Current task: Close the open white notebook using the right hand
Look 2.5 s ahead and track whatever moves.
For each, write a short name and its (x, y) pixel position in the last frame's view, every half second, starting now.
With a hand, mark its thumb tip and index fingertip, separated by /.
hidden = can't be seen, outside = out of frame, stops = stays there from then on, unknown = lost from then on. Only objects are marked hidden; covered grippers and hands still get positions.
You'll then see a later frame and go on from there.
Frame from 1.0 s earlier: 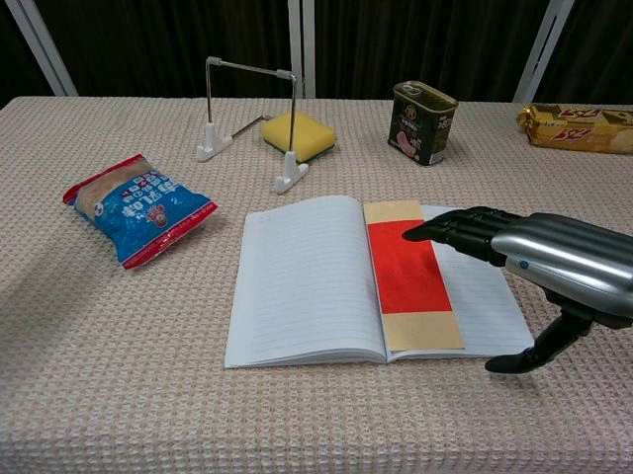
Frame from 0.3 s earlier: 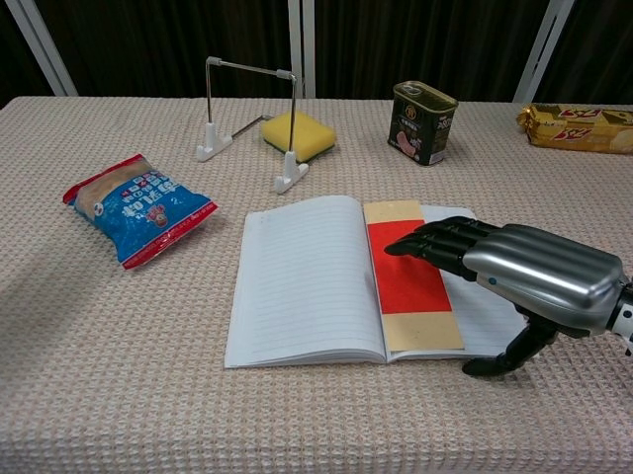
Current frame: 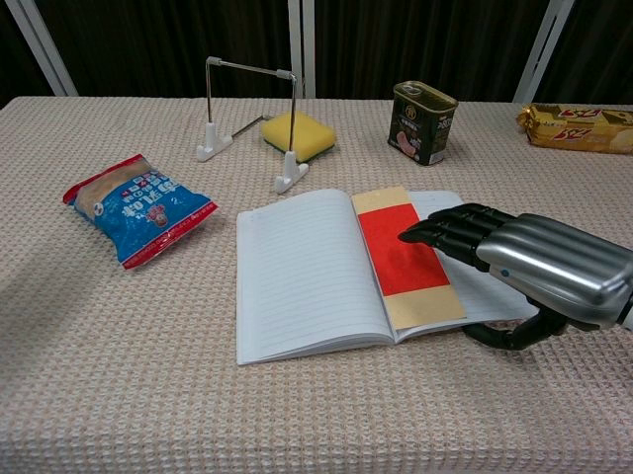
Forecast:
white lined notebook: (374, 271) (367, 260) (345, 245) (315, 260) (310, 270) (310, 270)
red and tan bookmark: (407, 257) (402, 239) (379, 229) hidden hidden hidden
right robot hand: (463, 328)/(400, 237) (465, 296)/(403, 210) (433, 259)/(330, 185) (347, 276)/(228, 228) (341, 259)/(226, 149) (619, 203)/(590, 121)

